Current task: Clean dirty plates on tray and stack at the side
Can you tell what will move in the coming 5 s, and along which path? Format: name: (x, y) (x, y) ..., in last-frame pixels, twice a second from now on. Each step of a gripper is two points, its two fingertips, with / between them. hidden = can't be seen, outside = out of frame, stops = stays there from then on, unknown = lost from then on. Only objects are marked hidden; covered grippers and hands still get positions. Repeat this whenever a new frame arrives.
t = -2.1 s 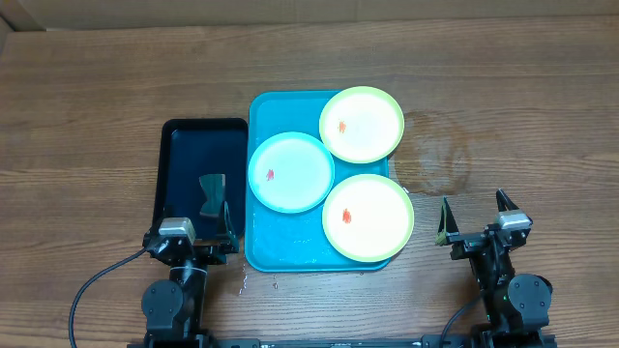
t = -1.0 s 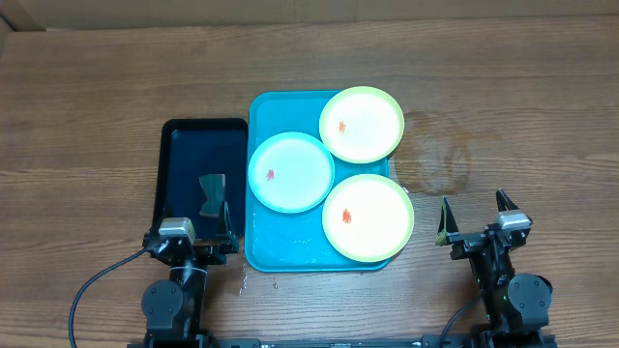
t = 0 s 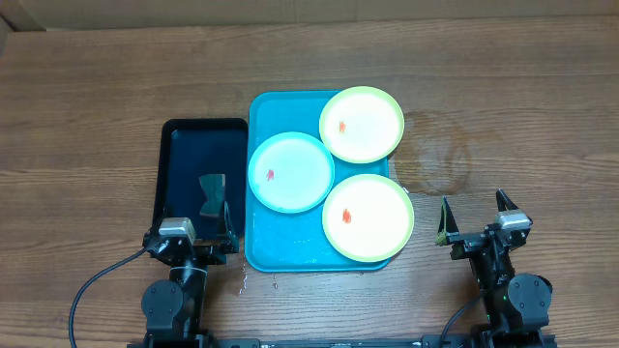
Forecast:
robot's left gripper: (174, 206)/(223, 203) (174, 206)/(223, 203) (173, 206)/(223, 203) (173, 206)/(223, 203) (174, 206)/(223, 204) (161, 214)/(216, 212) (168, 193)/(225, 194) (211, 199)/(224, 197) (181, 206)/(225, 196) (184, 209)/(226, 198) (205, 200)/(205, 199)
robot's right gripper: (441, 199)/(495, 192) (441, 199)/(495, 192) (441, 199)/(495, 192) (441, 199)/(495, 192) (441, 199)/(495, 192) (441, 199)/(495, 192) (441, 199)/(495, 192) (441, 199)/(495, 192) (441, 199)/(495, 192) (441, 197)/(496, 188) (416, 215)/(461, 198)

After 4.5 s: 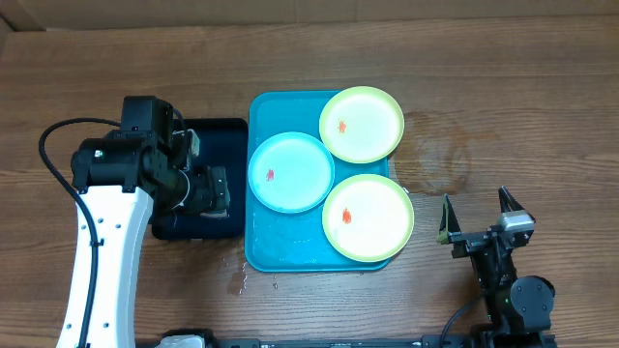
robot's left gripper: (184, 209)/(226, 198) (205, 200)/(205, 199) (205, 201)/(205, 201) (182, 206)/(228, 194) (182, 205)/(229, 193) (182, 205)/(229, 193) (182, 205)/(229, 193) (182, 205)/(229, 192) (175, 194)/(215, 181) (193, 192)/(210, 187) (202, 201)/(216, 196)
robot's right gripper: (441, 197)/(496, 188) (416, 215)/(461, 198) (428, 164)/(480, 160) (392, 128)/(406, 133) (337, 162)/(357, 163) (328, 169)/(343, 169) (331, 170)/(341, 171) (336, 172)/(337, 172) stops

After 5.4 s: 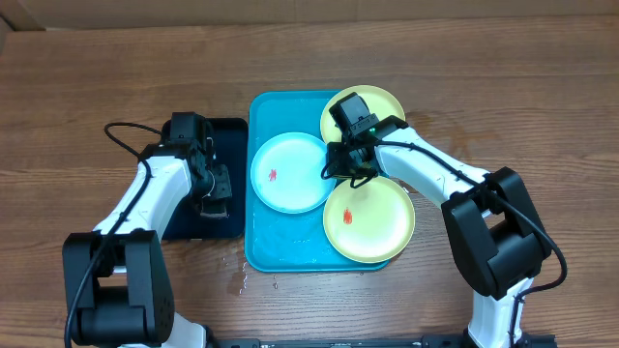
dark green sponge: (213, 195) (214, 195) (207, 170) (218, 146) (264, 145) (272, 145) (271, 147) (272, 151) (273, 156) (273, 160) (273, 162)
robot's left gripper: (209, 198)/(220, 196) (216, 199)/(217, 199) (205, 167)/(205, 166) (214, 147)/(214, 147) (271, 149)/(272, 149) (267, 146)/(268, 146) (264, 148)/(264, 148) (272, 155)/(272, 155) (273, 159)/(273, 159) stops

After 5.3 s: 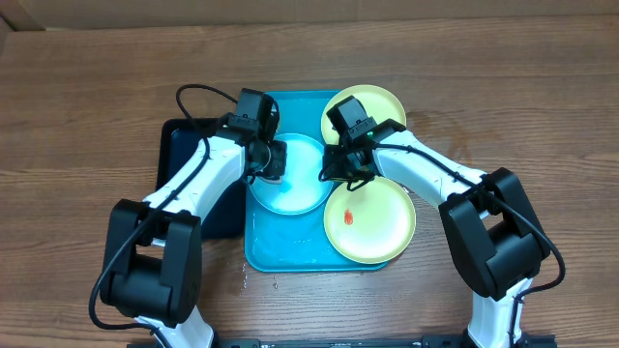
dark green sponge: (273, 163) (276, 169) (296, 170) (281, 163) (271, 172) (286, 163) (286, 159) (280, 167) (293, 167) (292, 168) (280, 172)
robot's left gripper: (271, 164)/(272, 164) (273, 172)/(273, 172) (298, 177)/(298, 177) (279, 160)/(279, 160) (272, 180)/(272, 180) (296, 178)/(296, 178) (280, 163)/(280, 163) (275, 177)/(275, 177) (306, 177)/(307, 177) (280, 163)/(280, 163) (279, 178)/(279, 178)

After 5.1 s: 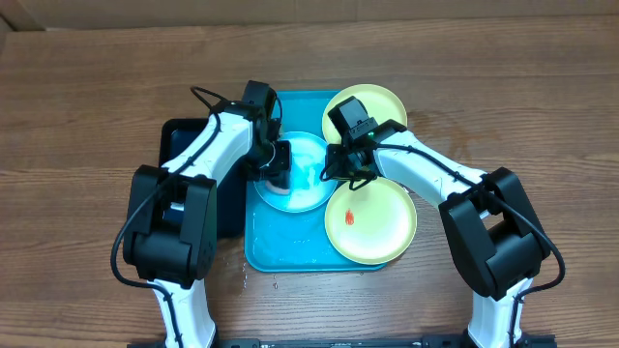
light blue plate: (295, 172) (295, 172) (295, 172) (295, 172) (295, 172) (292, 174) (287, 148) (253, 127) (195, 124) (173, 99) (153, 76)
dark green sponge: (279, 172) (284, 162) (246, 182) (209, 204) (206, 208) stops
robot's left gripper: (285, 177)/(286, 177) (301, 170)/(301, 170) (212, 184)/(212, 184) (205, 207)/(208, 206) (195, 198)/(221, 193) (170, 165)/(224, 155) stops
robot's right gripper: (338, 175)/(338, 175) (338, 175)/(338, 175) (338, 175)/(338, 175) (338, 175)/(338, 175) (334, 176)/(343, 177) (334, 179)/(334, 179) (341, 160)/(341, 160) (297, 130)/(297, 130) (249, 129)/(249, 129) (227, 87)/(227, 87) (213, 61)/(213, 61)

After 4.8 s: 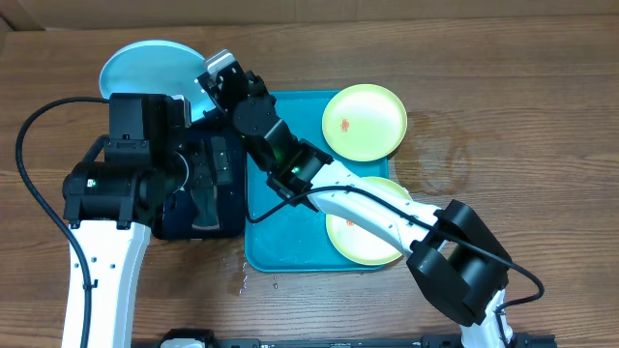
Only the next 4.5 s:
light blue plate: (159, 82) (145, 65) (143, 64) (142, 63) (145, 61) (152, 63) (170, 77) (220, 107) (314, 72) (434, 93)
robot's right gripper: (217, 67)/(217, 67) (207, 50)/(207, 50) (201, 48)/(201, 47) (204, 47)/(204, 47) (205, 46)/(205, 46) (211, 52)/(211, 52) (221, 66)/(221, 66) (273, 106)/(273, 106) (366, 88)/(366, 88) (480, 124)/(481, 124)

